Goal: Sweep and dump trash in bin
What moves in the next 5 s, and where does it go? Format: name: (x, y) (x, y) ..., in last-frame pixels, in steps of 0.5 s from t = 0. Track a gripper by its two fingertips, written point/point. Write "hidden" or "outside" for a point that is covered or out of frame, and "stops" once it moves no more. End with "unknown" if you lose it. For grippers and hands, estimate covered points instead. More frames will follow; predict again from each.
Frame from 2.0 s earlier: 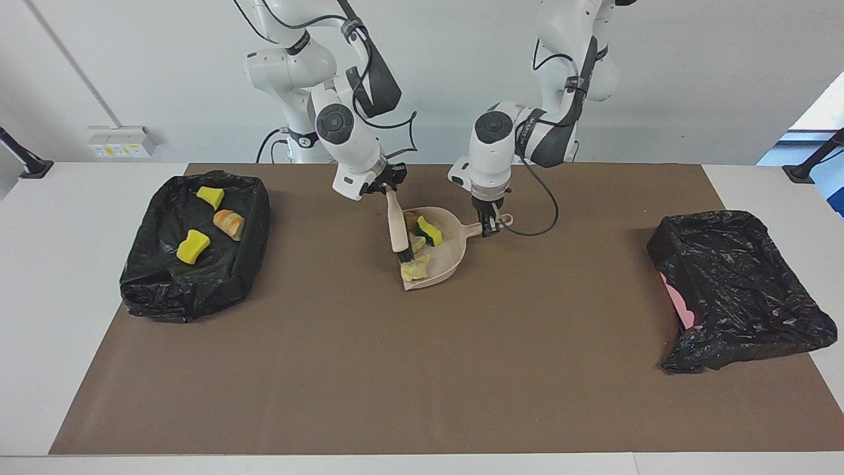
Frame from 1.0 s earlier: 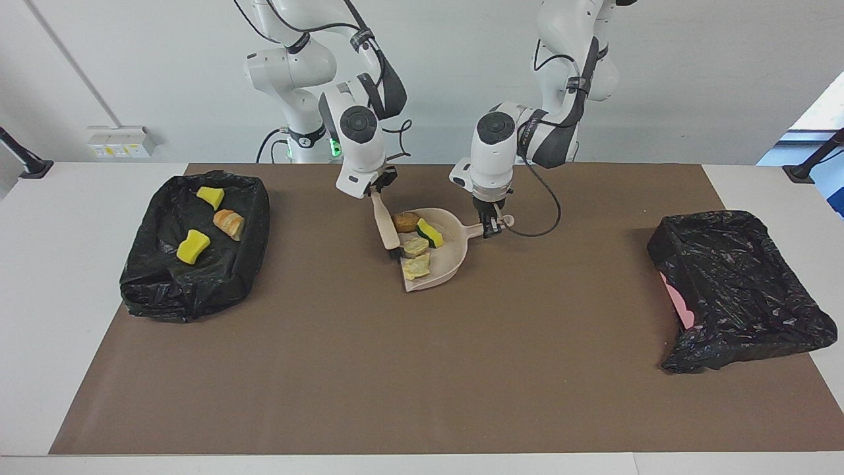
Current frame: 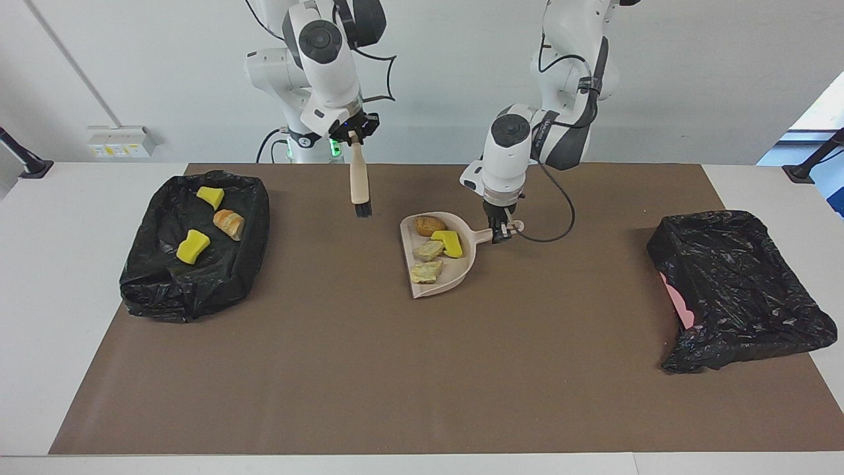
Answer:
beige hand brush: (359, 175) (380, 174) (401, 178) (416, 185) stops
beige dustpan: (443, 252) (505, 255) (585, 257) (686, 258) (763, 254) (795, 243) (812, 235) (805, 237) (720, 277) (624, 318) (544, 334)
brown bread roll: (430, 226) (487, 226) (560, 229) (651, 232) (715, 231) (736, 232) (720, 253) stops
yellow and green sponge: (448, 243) (510, 245) (589, 247) (690, 245) (761, 239) (774, 238) (745, 249) stops
pale food scrap: (429, 249) (488, 253) (568, 256) (670, 256) (739, 252) (753, 255) (745, 282) stops
pale food scrap: (426, 272) (489, 275) (573, 278) (684, 279) (762, 275) (781, 271) (760, 276) stops
robot's left gripper: (492, 233)/(495, 243) (537, 240)/(541, 250) (645, 236)/(653, 246) (732, 225)/(745, 234) (832, 208)/outside outside outside outside (810, 225)/(825, 235) (659, 268)/(672, 276) (562, 274)/(575, 279)
robot's right gripper: (351, 143)/(361, 142) (353, 127)/(363, 126) (399, 157)/(408, 156) (413, 153)/(421, 153) (416, 161)/(424, 162) (415, 164)/(423, 164) (406, 170)/(437, 170) (378, 171)/(414, 174) (338, 169)/(377, 174) (258, 176)/(297, 185) (187, 162)/(232, 167)

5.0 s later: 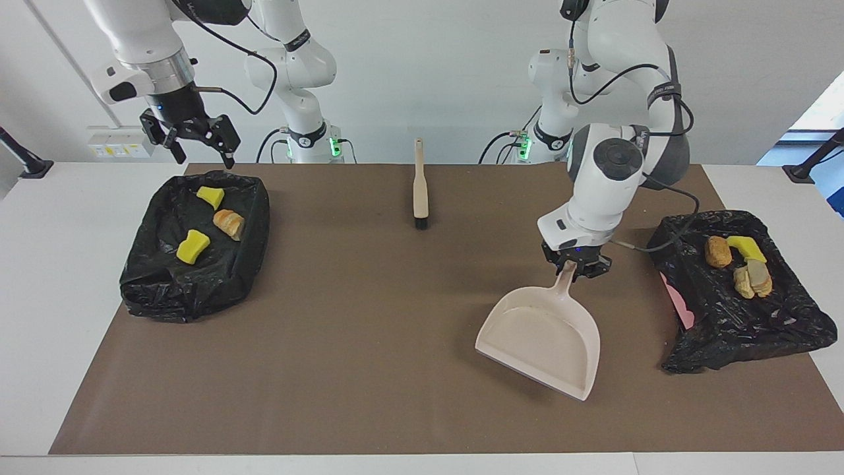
beige dustpan: (543, 334) (480, 330) (452, 337) (434, 340) stops
robot's left gripper: (562, 274)/(575, 279) (485, 268)/(498, 272) (437, 284)/(449, 285) (424, 283)/(437, 283) (421, 280)/(435, 280) (419, 278)/(456, 278) (490, 260)/(532, 262) (585, 215)/(633, 221) (638, 149)/(687, 156) (639, 144)/(689, 150) (645, 142)/(695, 147)
robot's right gripper: (187, 162)/(232, 167) (169, 152)/(216, 156) stops

